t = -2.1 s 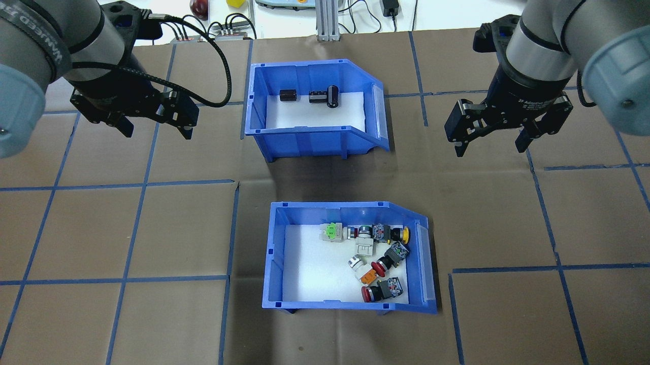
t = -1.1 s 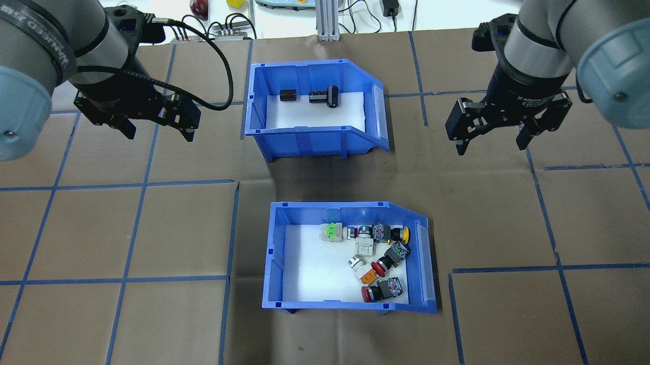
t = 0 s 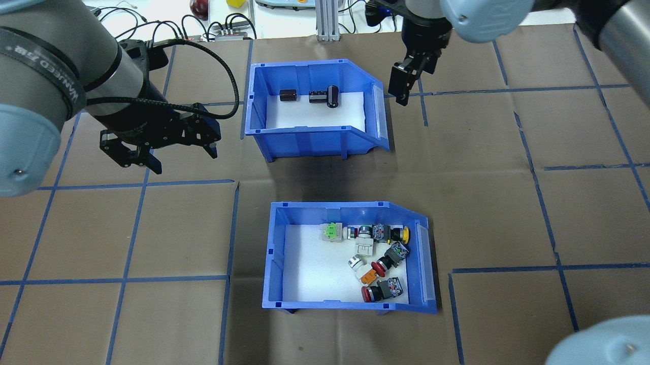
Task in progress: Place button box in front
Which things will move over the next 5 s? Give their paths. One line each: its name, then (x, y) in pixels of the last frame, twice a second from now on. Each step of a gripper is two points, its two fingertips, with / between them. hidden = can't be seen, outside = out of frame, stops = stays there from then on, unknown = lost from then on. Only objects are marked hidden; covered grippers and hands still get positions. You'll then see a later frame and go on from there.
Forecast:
blue bin with push buttons: (348, 257) (348, 257) (348, 257) (348, 257) (348, 257) (348, 257) (348, 257) (344, 240) (335, 183) (332, 128) (343, 104)
blue bin with black capacitors: (316, 109) (316, 109) (316, 109) (316, 109) (316, 109) (321, 101) (331, 86) (386, 53) (457, 34) (518, 46) (531, 83)
robot's left gripper: (162, 169)/(212, 155) (183, 243)/(223, 203) (249, 319)/(267, 267) (303, 338)/(305, 285) (316, 332)/(313, 282) (333, 324)/(331, 293) (337, 307)/(337, 307) (333, 291)/(333, 291) (318, 227)/(318, 227) (317, 164)/(317, 164) (334, 132)/(334, 132)
robot's right gripper: (402, 102)/(427, 73) (338, 89)/(350, 55) (307, 114)/(313, 81) (302, 136)/(305, 106) (298, 147)/(299, 134) (300, 140)/(300, 139) (315, 109)/(315, 108) (372, 69)/(372, 69) (457, 49)/(457, 49) (523, 57)/(523, 57) (536, 105)/(536, 104)

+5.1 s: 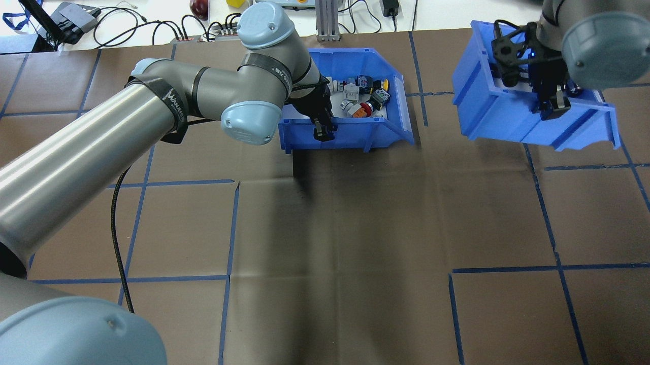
blue bin with black capacitors: (532, 89) (542, 125) (542, 138) (539, 144) (527, 163) (497, 191) (459, 212) (420, 226) (381, 231) (373, 230) (372, 230)
robot's left gripper: (333, 131)/(333, 131) (333, 129)/(333, 129) (336, 137)/(335, 123) (334, 143)/(333, 119) (320, 133)/(319, 107) (258, 140)/(280, 104) (182, 128)/(231, 115) (159, 119)/(209, 118) (157, 133)/(206, 134) stops
robot's right gripper: (537, 114)/(537, 114) (548, 167)/(548, 166) (549, 174)/(549, 173) (549, 176)/(549, 175) (538, 203)/(538, 202) (495, 232)/(494, 230) (454, 260)/(454, 258) (405, 279)/(405, 277) (367, 279)/(367, 277) (357, 282)/(355, 268) (359, 292)/(353, 246)

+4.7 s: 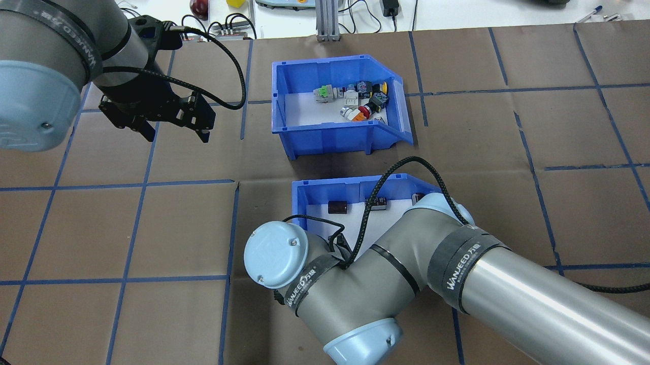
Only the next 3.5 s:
robot's left gripper: (155, 137)/(205, 138) (155, 139)/(205, 140) (153, 139)/(203, 141) (150, 140)/(201, 142) (146, 149)/(198, 151) (131, 148)/(182, 148) (131, 143)/(182, 144) (154, 141)/(204, 145)
robot's right gripper: (358, 297)/(350, 252) (364, 286)/(358, 239) (404, 251)/(407, 201) (470, 205)/(499, 161) (477, 170)/(528, 150) (467, 143)/(522, 138) (461, 139)/(517, 140) (461, 139)/(517, 140)

